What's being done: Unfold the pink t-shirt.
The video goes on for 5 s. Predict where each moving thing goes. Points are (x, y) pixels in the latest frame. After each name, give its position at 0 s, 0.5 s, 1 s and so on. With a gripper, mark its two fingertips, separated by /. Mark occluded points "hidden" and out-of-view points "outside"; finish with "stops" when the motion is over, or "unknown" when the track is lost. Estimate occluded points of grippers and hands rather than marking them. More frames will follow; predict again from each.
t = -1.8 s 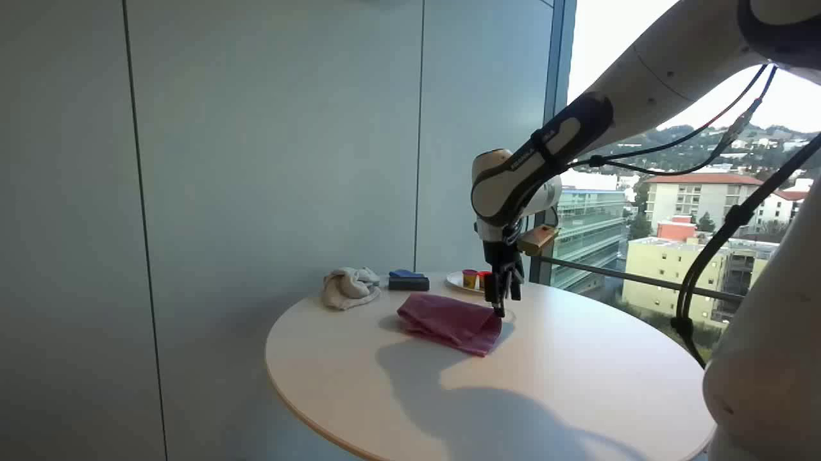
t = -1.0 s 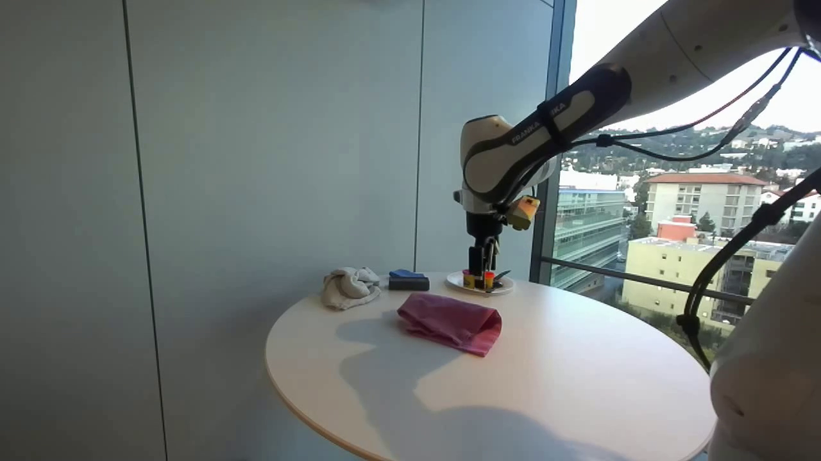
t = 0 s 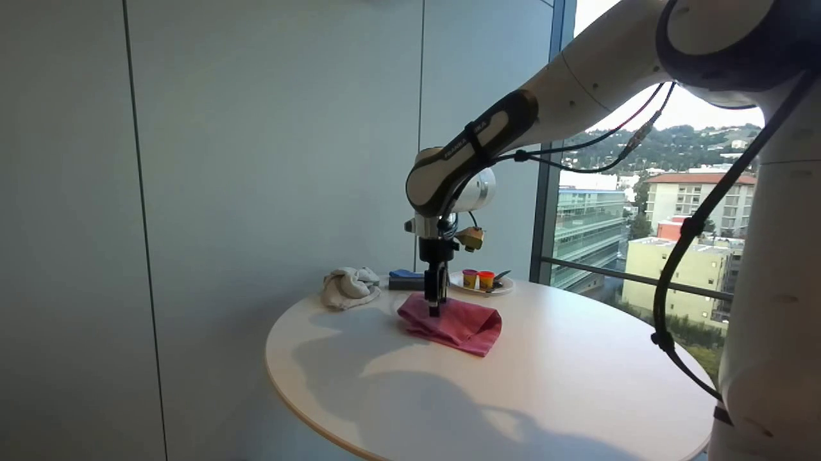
pink t-shirt: (452, 323) (452, 323) (452, 324) (452, 323) (458, 320) (478, 312) (487, 321) (486, 324) (443, 305) (399, 286) (403, 292)
gripper: (442, 301)/(436, 315) (443, 312)/(436, 324) (443, 317)/(439, 322) (442, 318)/(441, 319) (442, 300)/(442, 301) (486, 263)/(486, 264) (519, 298)/(518, 299) (463, 292)/(463, 293) (399, 252)/(399, 252) (383, 224)/(383, 224) (408, 250)/(408, 250)

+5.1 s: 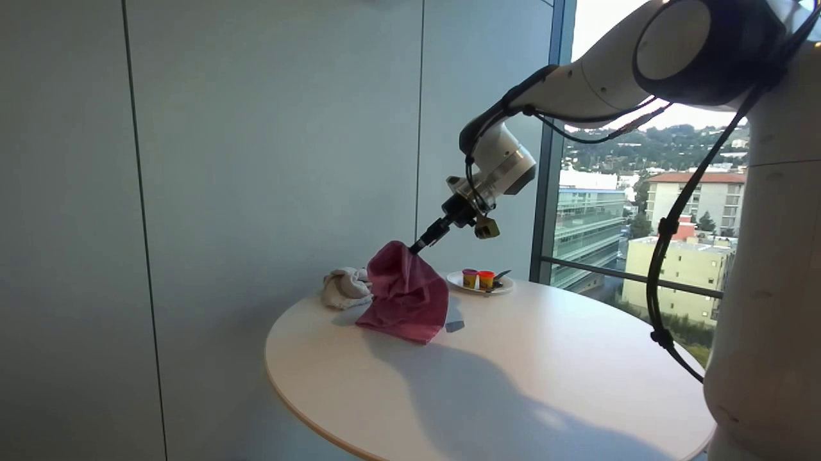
pink t-shirt: (407, 295) (411, 299) (415, 304) (419, 307) stops
gripper: (413, 255)/(413, 255) (422, 267)/(422, 267) (428, 276)/(427, 276) (456, 290)/(451, 290) (488, 283)/(473, 295) (473, 250)/(462, 268) (449, 253)/(446, 268) (464, 291)/(468, 304) (457, 298)/(463, 311) (455, 300)/(460, 315) (441, 300)/(446, 316)

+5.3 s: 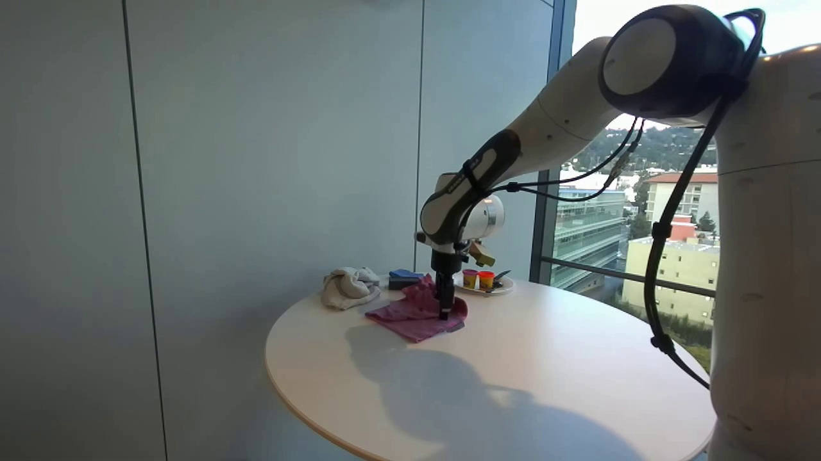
pink t-shirt: (419, 310) (417, 306) (417, 307) (417, 307) (419, 307) (435, 307) (473, 304) (471, 312) (468, 319) (465, 324) (462, 325)
gripper: (440, 306)/(444, 319) (438, 308)/(439, 313) (429, 305)/(434, 316) (432, 306)/(436, 315) (434, 313)/(435, 314) (447, 283)/(448, 284) (480, 242)/(480, 243) (499, 229)/(500, 231) (454, 253)/(455, 256) (410, 287)/(412, 290) (427, 276)/(429, 279)

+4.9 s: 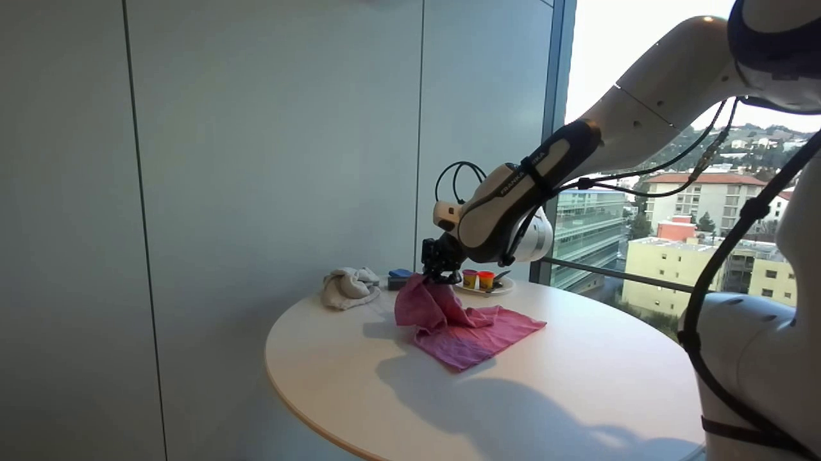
pink t-shirt: (460, 325) (463, 322) (454, 318) (436, 320) (429, 321) stops
gripper: (421, 280)/(423, 283) (431, 274)/(433, 277) (417, 274)/(419, 276) (380, 275)/(383, 279) (408, 282)/(424, 302) (451, 262)/(468, 285) (448, 268)/(463, 289) (447, 286)/(460, 306) (432, 291)/(443, 311) (430, 300)/(440, 318) (429, 307)/(434, 317)

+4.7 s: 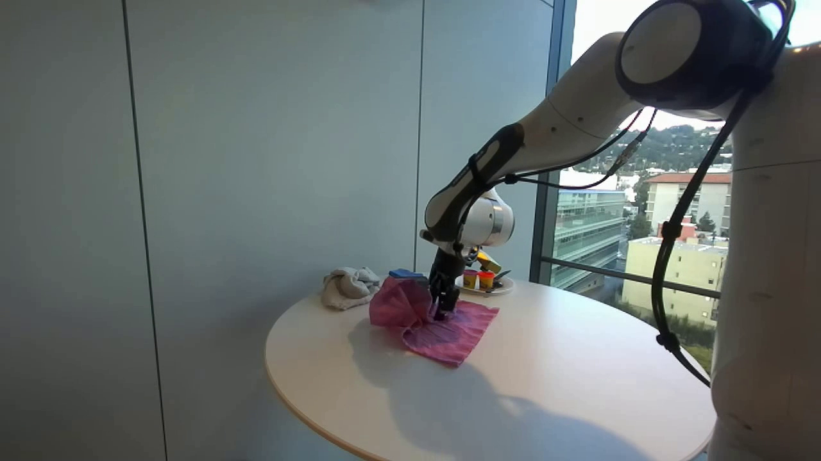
gripper: (431, 305)/(439, 320) (428, 308)/(431, 313) (431, 278)/(431, 279) (430, 265)/(431, 267) (426, 278)/(430, 285) (438, 283)/(447, 300) (424, 286)/(434, 304) (430, 300)/(434, 309) (429, 300)/(430, 302) (425, 269)/(426, 270) (421, 263)/(422, 264)

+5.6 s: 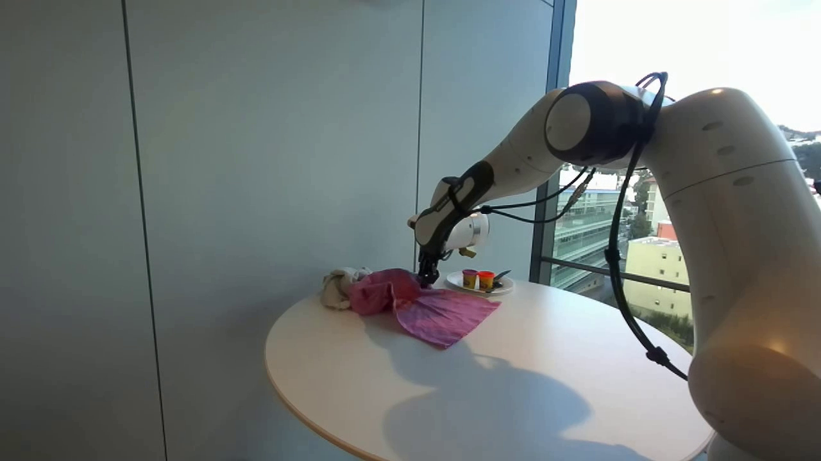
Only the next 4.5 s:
pink t-shirt: (423, 306) (423, 306) (423, 306) (423, 306) (425, 306) (429, 310) (437, 323) (445, 336) (451, 342) (450, 342)
gripper: (421, 278)/(424, 287) (417, 265)/(423, 283) (434, 295)/(444, 307) (438, 311)/(448, 322) (441, 313)/(449, 323) (450, 328)/(454, 332) (455, 337)/(455, 337) (470, 348)/(471, 348) (478, 351)/(486, 351) (470, 320)/(487, 325)

